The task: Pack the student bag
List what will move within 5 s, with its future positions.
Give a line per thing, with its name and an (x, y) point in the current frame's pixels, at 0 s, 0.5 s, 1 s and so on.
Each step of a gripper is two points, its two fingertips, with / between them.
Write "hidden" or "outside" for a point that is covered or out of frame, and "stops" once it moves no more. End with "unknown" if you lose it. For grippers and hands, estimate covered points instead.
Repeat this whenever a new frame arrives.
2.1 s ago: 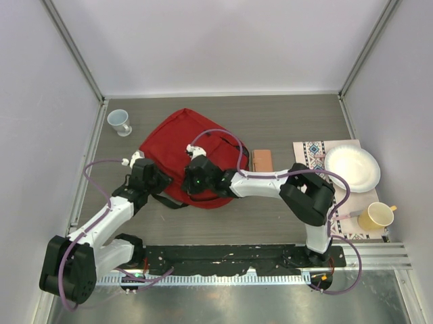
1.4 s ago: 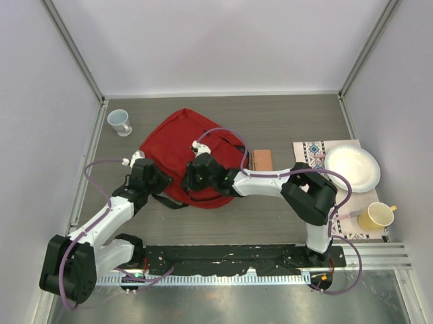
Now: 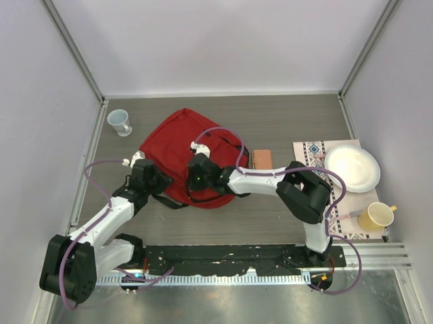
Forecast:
robot's left gripper: (171, 179)/(172, 179) (171, 179)/(172, 179) (171, 179)/(172, 179) (171, 180)/(172, 179) (172, 180)/(172, 179) (172, 180)/(172, 179) (172, 180)/(172, 180) (171, 183)/(171, 183) (173, 185)/(179, 179) (181, 190)/(189, 180) (185, 189)/(189, 184)
robot's right gripper: (188, 184)/(188, 184) (198, 183)/(198, 183) (193, 183)/(196, 182) (191, 183)/(201, 182) (190, 192)/(198, 191) (187, 190)/(193, 190) (187, 189)/(193, 189) (192, 190)/(192, 190) (195, 184)/(195, 184) (197, 186)/(197, 186) (196, 190)/(196, 190)

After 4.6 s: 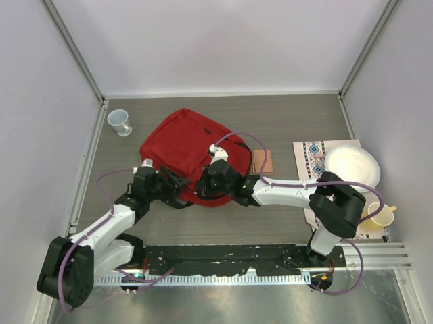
red backpack: (194, 158) (195, 157) (194, 157) (193, 157) (189, 161) (187, 163) (187, 163) (187, 163) (187, 163) (187, 164) (185, 167)
robot's left gripper: (182, 190)/(189, 181) (187, 187)/(188, 185) (187, 185)/(187, 185) (180, 187)/(180, 187) (162, 188)/(163, 188) (154, 194)/(165, 181) (163, 182)/(180, 175) (185, 209)/(198, 195) (196, 207)/(205, 195) (194, 199)/(196, 196) (178, 205)/(179, 205)
robot's right gripper: (197, 187)/(197, 187) (196, 190)/(196, 190) (207, 186)/(207, 186) (215, 186)/(215, 186) (218, 184)/(219, 184) (213, 191)/(213, 191) (213, 191)/(213, 191) (208, 186)/(209, 186) (216, 189)/(216, 189) (216, 191)/(216, 191) (220, 188)/(220, 188)

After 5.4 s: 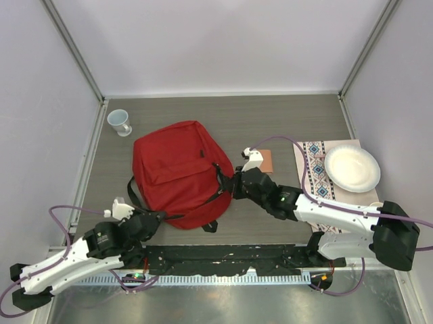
red backpack: (182, 175) (183, 176) (183, 176) (183, 176) (183, 176) (183, 176) (183, 179) (185, 181) (185, 182) (191, 177) (190, 178)
robot's left gripper: (164, 213)/(164, 213) (156, 213)/(168, 200) (191, 186)/(212, 188) (212, 198)/(230, 207) (212, 203)/(228, 212) (215, 204)/(217, 205) (214, 220)/(215, 220) (214, 228)/(214, 228) (211, 229)/(211, 229) (198, 214)/(220, 219) (215, 199)/(238, 204)
robot's right gripper: (226, 183)/(226, 183) (234, 186)/(234, 186) (235, 187)/(235, 187) (235, 187)/(235, 187) (235, 186)/(235, 186) (234, 185)/(235, 185) (234, 177)/(234, 177) (231, 170)/(231, 170) (229, 169)/(229, 169) (231, 158)/(231, 158) (236, 166)/(236, 166)

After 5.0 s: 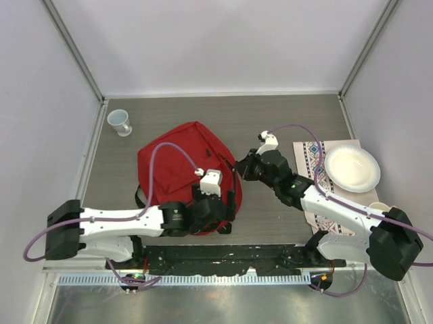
red backpack: (190, 178) (190, 179) (189, 182) (190, 187) (191, 187) (192, 187) (193, 188) (193, 188) (198, 188) (201, 188) (204, 188)
robot's left gripper: (213, 199)/(236, 204) (226, 192)/(241, 193) (228, 202)/(229, 202) (221, 215)/(221, 215) (220, 214)/(221, 214) (206, 201)/(226, 204) (193, 186)/(218, 187) (180, 172)/(206, 168) (173, 177)/(198, 172) (179, 172)/(204, 168) (209, 161)/(230, 157)
robot's right gripper: (236, 165)/(236, 165) (238, 166)/(238, 166) (236, 167)/(236, 167) (226, 165)/(226, 165) (232, 167)/(232, 167) (242, 167)/(242, 167) (242, 163)/(256, 166) (233, 171)/(247, 175) (235, 176)/(235, 177) (249, 175)/(250, 175) (246, 172)/(246, 173)

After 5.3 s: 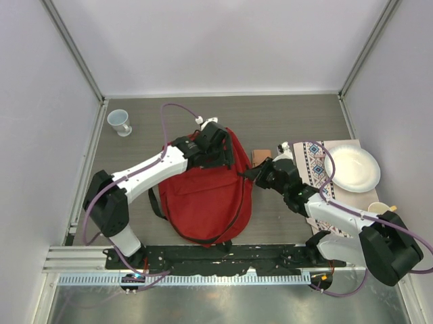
robot's left gripper: (216, 164)/(234, 161) (227, 162)/(242, 160) (222, 166)/(234, 165) (226, 168)/(229, 168) (227, 170)/(227, 170) stops
robot's right gripper: (246, 173)/(246, 173) (246, 173)/(246, 173) (247, 174)/(247, 174) (246, 174)/(246, 174) (247, 175)/(247, 175) (243, 163)/(254, 166) (235, 169)/(240, 171) (232, 174)/(241, 176) (232, 176)/(238, 178) (234, 177)/(235, 177) (235, 176)/(235, 176)

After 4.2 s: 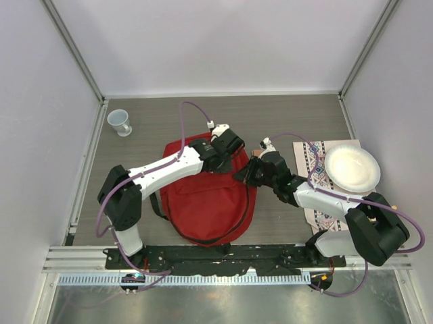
robot's left gripper: (224, 169)/(224, 169) (222, 171)/(222, 171) (224, 170)/(228, 169) (224, 171)/(231, 170) (224, 170)/(230, 169) (227, 170)/(227, 170) (227, 169)/(227, 169) (226, 167)/(226, 167) (223, 168)/(223, 168) (210, 173)/(211, 173) (212, 172)/(225, 170)

